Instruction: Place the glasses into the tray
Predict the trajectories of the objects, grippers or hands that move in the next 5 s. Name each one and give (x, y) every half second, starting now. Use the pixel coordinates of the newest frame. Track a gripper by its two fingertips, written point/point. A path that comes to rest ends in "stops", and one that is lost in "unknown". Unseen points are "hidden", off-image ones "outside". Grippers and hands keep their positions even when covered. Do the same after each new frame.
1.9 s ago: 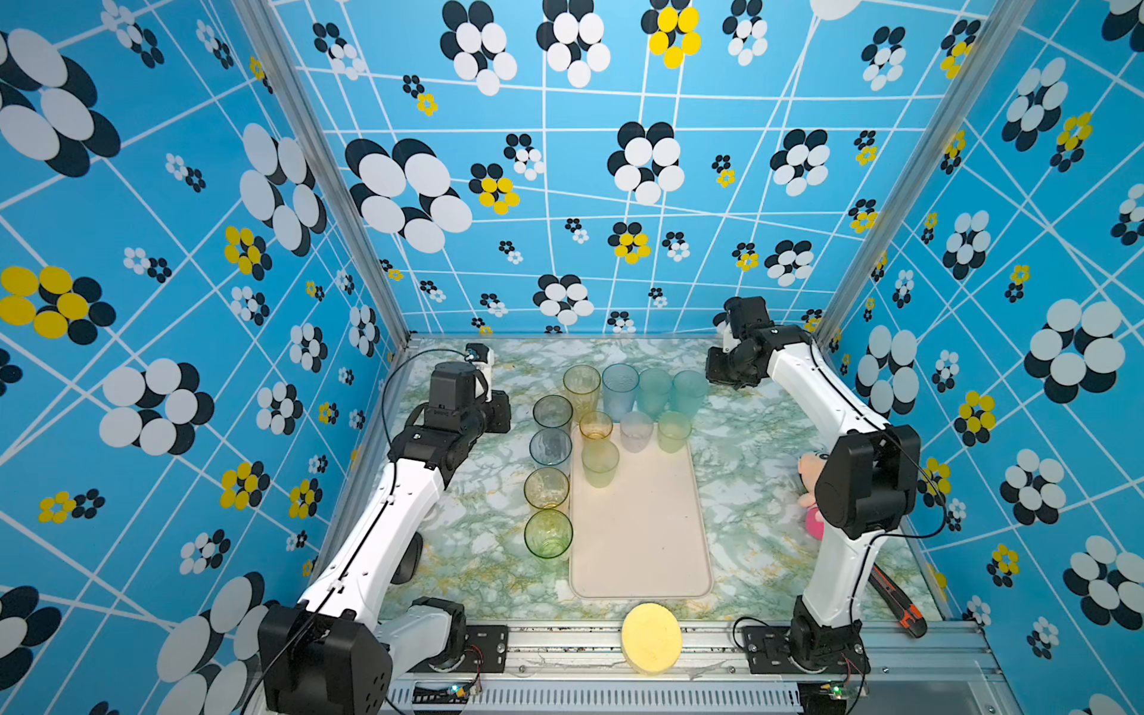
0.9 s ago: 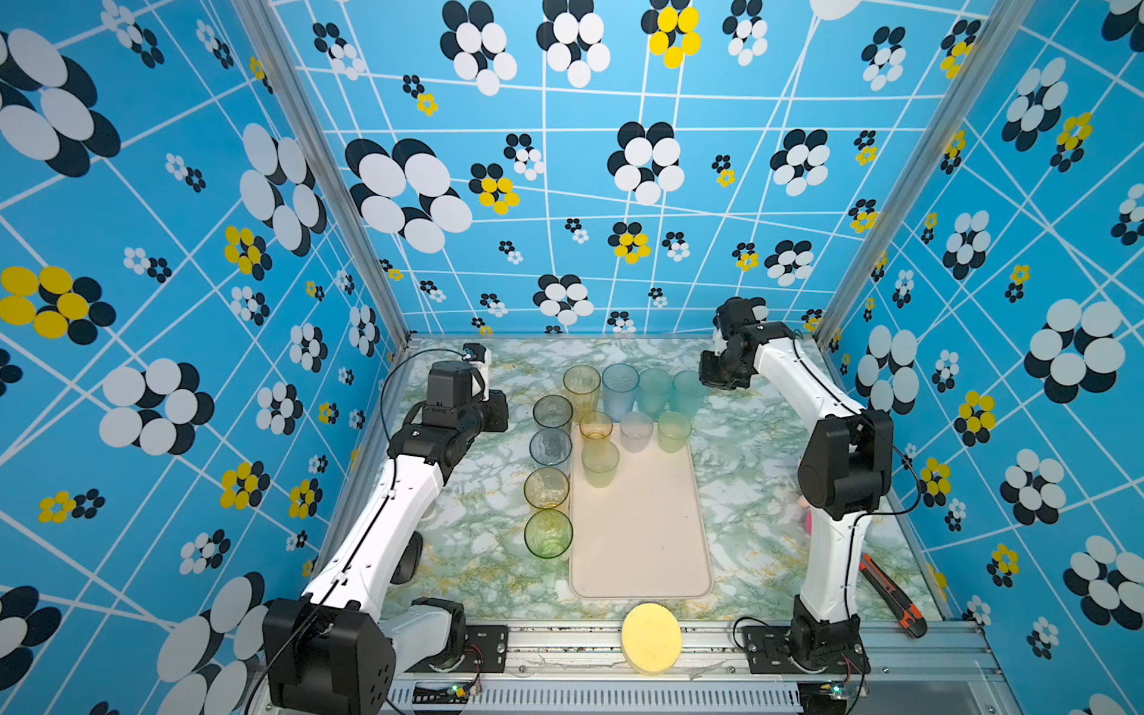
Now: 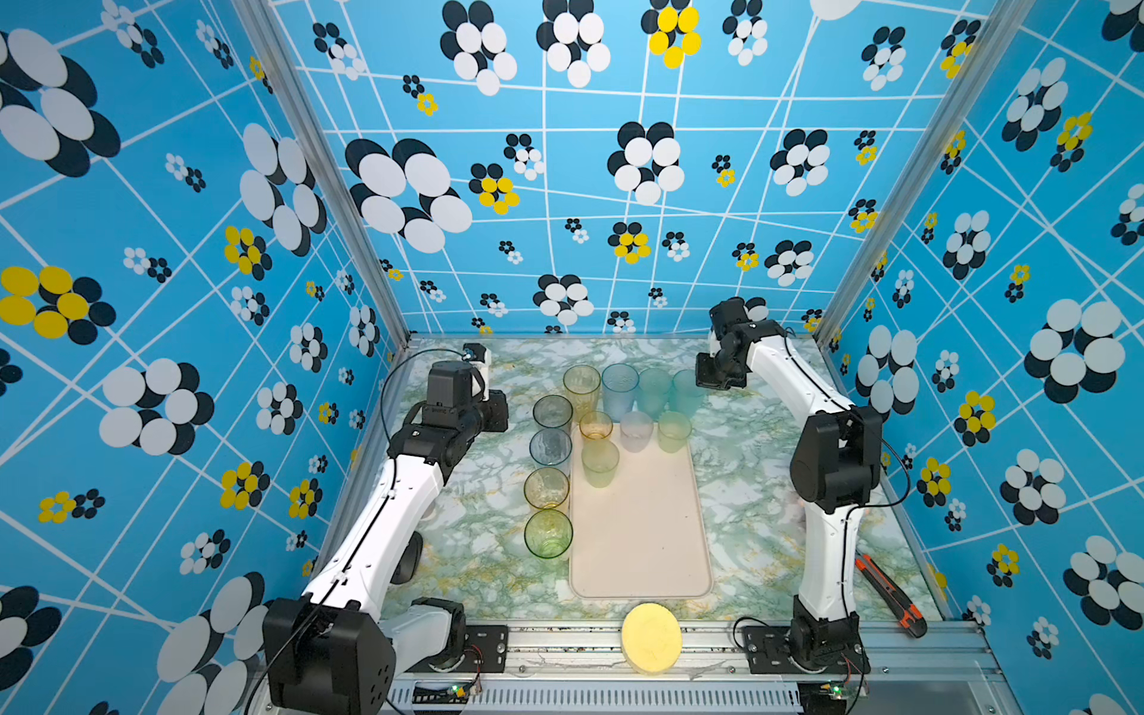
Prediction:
frosted teal cup: (688, 393) (691, 389) (698, 383) (668, 427) (647, 452) (635, 465) stops
robot's right gripper: (705, 384)/(707, 384) (706, 384)/(706, 384) (733, 358)/(734, 358) (688, 424)/(688, 424) (659, 453)/(660, 453) (655, 452)/(656, 452) (659, 445)/(659, 445) (657, 445)/(659, 444) (656, 445)/(660, 444) (652, 445)/(663, 443) (670, 385)/(683, 384)

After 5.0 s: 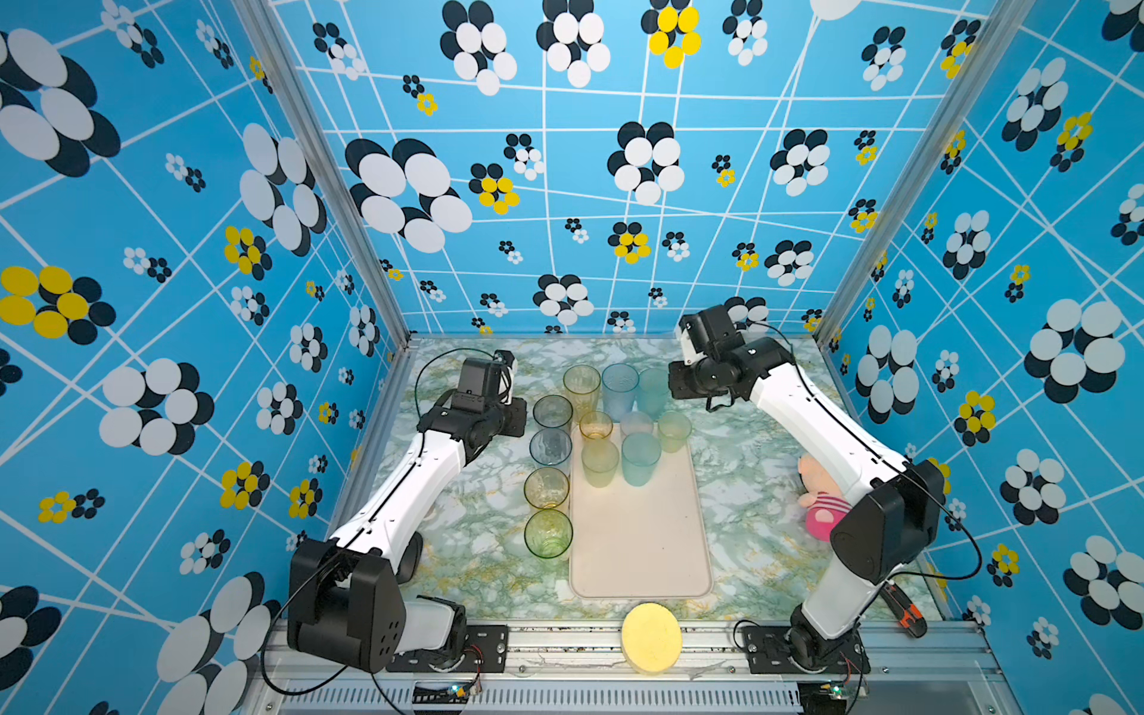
frosted teal cup: (652, 393) (652, 393) (652, 393) (652, 393) (652, 393) (652, 393) (652, 392) (669, 380) (697, 366) (700, 418) (692, 452)
robot's left gripper: (513, 410)/(520, 411) (524, 398)/(531, 399) (527, 403)/(533, 404) (526, 403)/(533, 405) (525, 403)/(532, 405) (525, 403)/(532, 404) (524, 402)/(531, 404) (523, 402)/(530, 403) (520, 402)/(527, 404) (522, 411)/(530, 413) (526, 431)/(534, 433)
robot's right gripper: (670, 385)/(683, 384) (676, 376)/(685, 375) (669, 374)/(677, 374) (668, 379)/(674, 379) (667, 376)/(672, 376) (669, 379)/(670, 379) (670, 380)/(671, 380) (681, 373)/(681, 373) (722, 356)/(722, 356) (729, 412)/(729, 412) (714, 444)/(714, 444)

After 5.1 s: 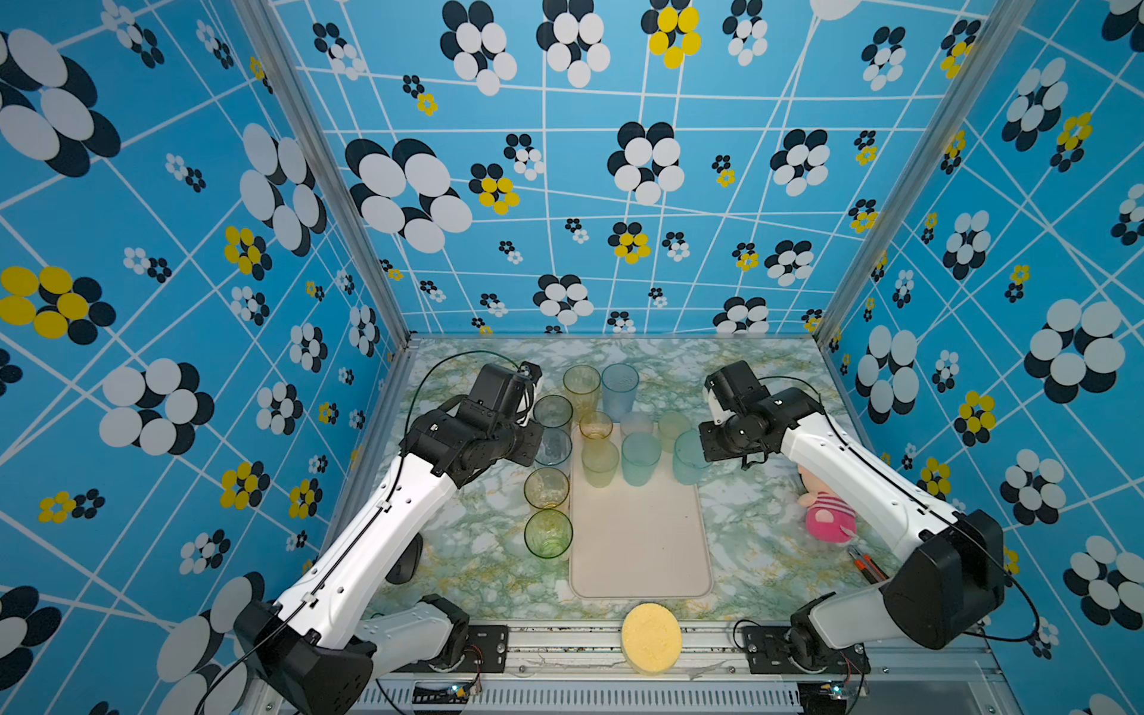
robot's left gripper: (525, 431)/(533, 434) (527, 434)/(535, 437) (528, 437)/(536, 440) (526, 444)/(534, 447) (525, 450)/(532, 454) (532, 474)/(540, 477) (516, 518)/(524, 520) (516, 533)/(525, 534) stops
robot's right gripper: (712, 446)/(713, 446) (701, 446)/(702, 446) (699, 450)/(699, 450) (696, 448)/(698, 448) (691, 449)/(702, 448) (713, 422)/(732, 423) (702, 433)/(720, 433) stops

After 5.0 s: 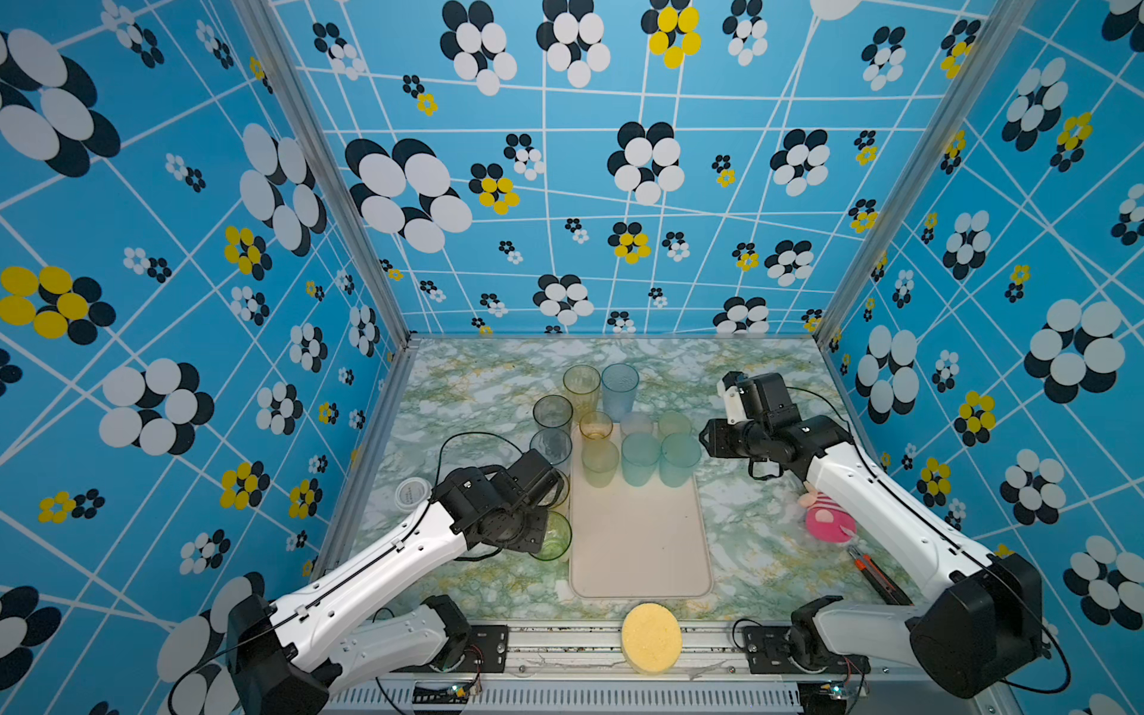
tall green glass: (547, 538) (545, 545) (594, 522) (645, 500) (676, 494) stops
robot's left gripper: (525, 534)/(528, 535) (525, 537)/(527, 538) (559, 519)/(560, 519) (633, 479)/(633, 480) (678, 470)/(678, 471) (679, 469)/(679, 470) (678, 472)/(678, 474) (678, 471)/(681, 475) (679, 467)/(682, 472) stops
robot's right gripper: (700, 437)/(718, 438) (700, 437)/(718, 438) (718, 438)/(736, 440) (726, 444)/(745, 446) (734, 444)/(753, 447) stops

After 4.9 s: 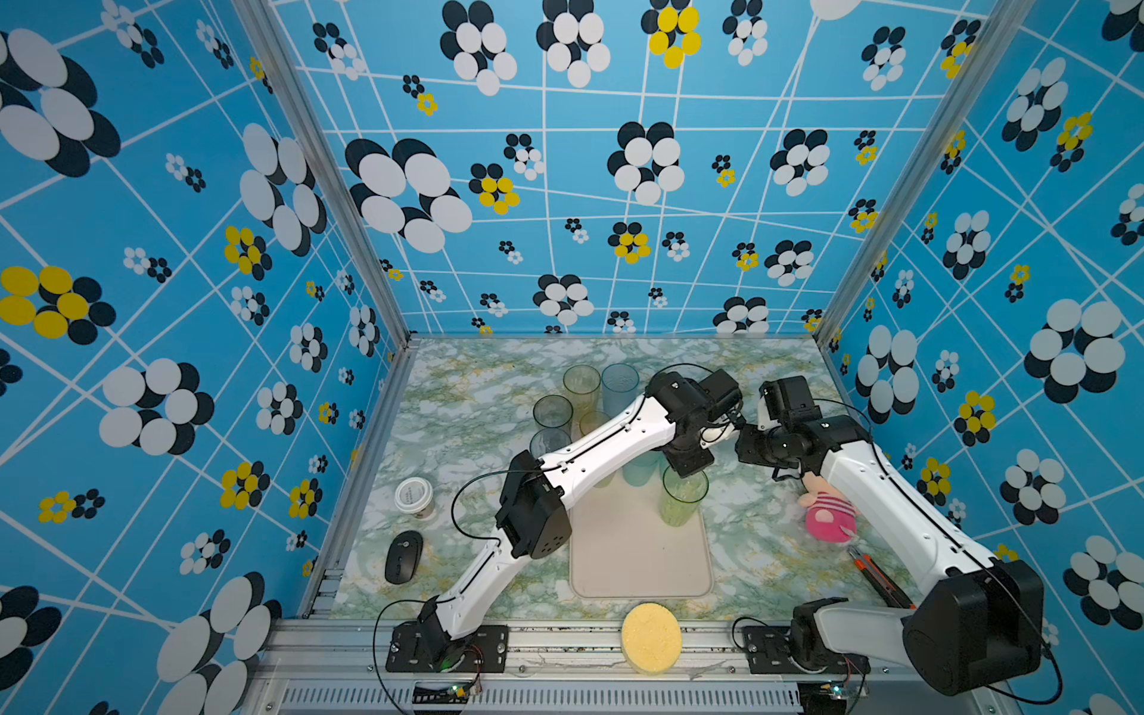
robot's left gripper: (684, 462)/(687, 466) (684, 461)/(688, 467) (691, 441)/(695, 447) (615, 410)/(621, 413) (610, 406)/(616, 410) (606, 407)/(612, 411) (599, 408)/(605, 411) (598, 407)/(604, 411) (597, 408)/(603, 411) (592, 410)/(598, 414) (582, 415)/(588, 418)
robot's right gripper: (736, 448)/(756, 451) (735, 448)/(754, 451) (723, 454)/(737, 455) (706, 478)/(718, 477) (704, 477)/(713, 477) (701, 476)/(707, 476) (702, 477)/(705, 477) (708, 472)/(710, 472) stops

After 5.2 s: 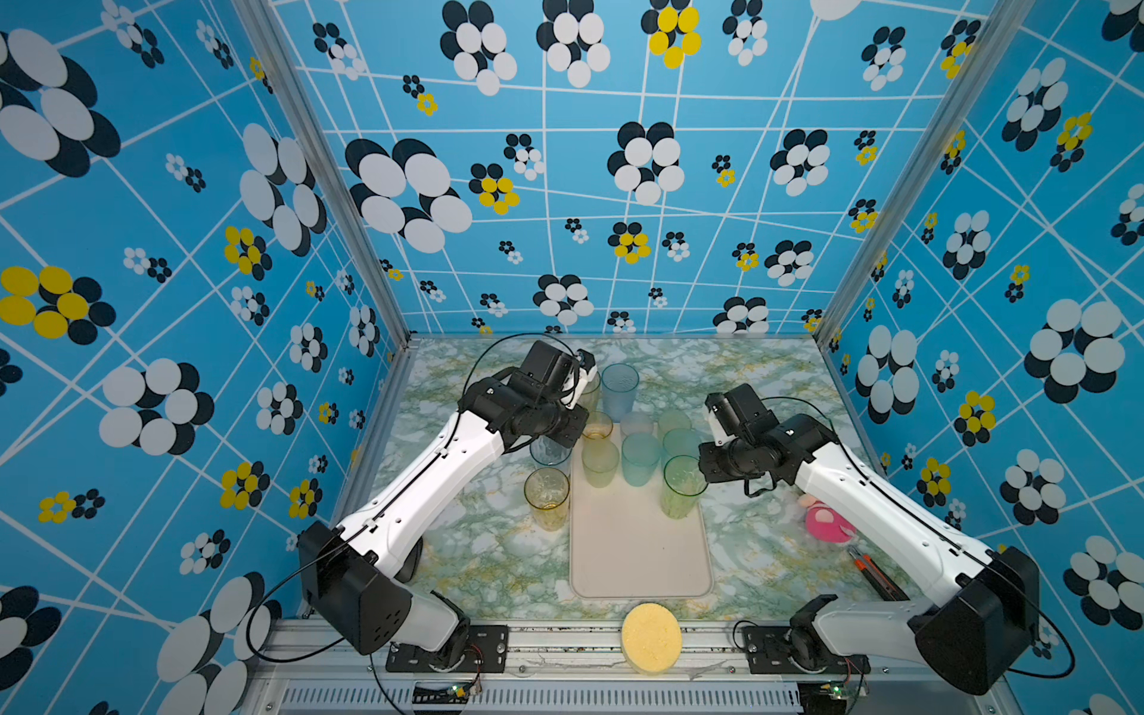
tall amber glass: (547, 497) (547, 497) (547, 497) (547, 497) (547, 497) (545, 499) (547, 500) (570, 495) (598, 491) (615, 490) (629, 490)
robot's left gripper: (574, 419)/(580, 422) (546, 430)/(555, 433) (520, 476)/(528, 477) (522, 484)/(530, 484) (522, 486)/(529, 487) (524, 489)/(525, 489) (526, 487)/(527, 488) (552, 480)/(553, 480) (582, 468)/(584, 469) (599, 462)/(600, 463) (620, 466)/(621, 467)
robot's right gripper: (701, 467)/(716, 465) (722, 449)/(742, 449) (710, 449)/(729, 449) stops

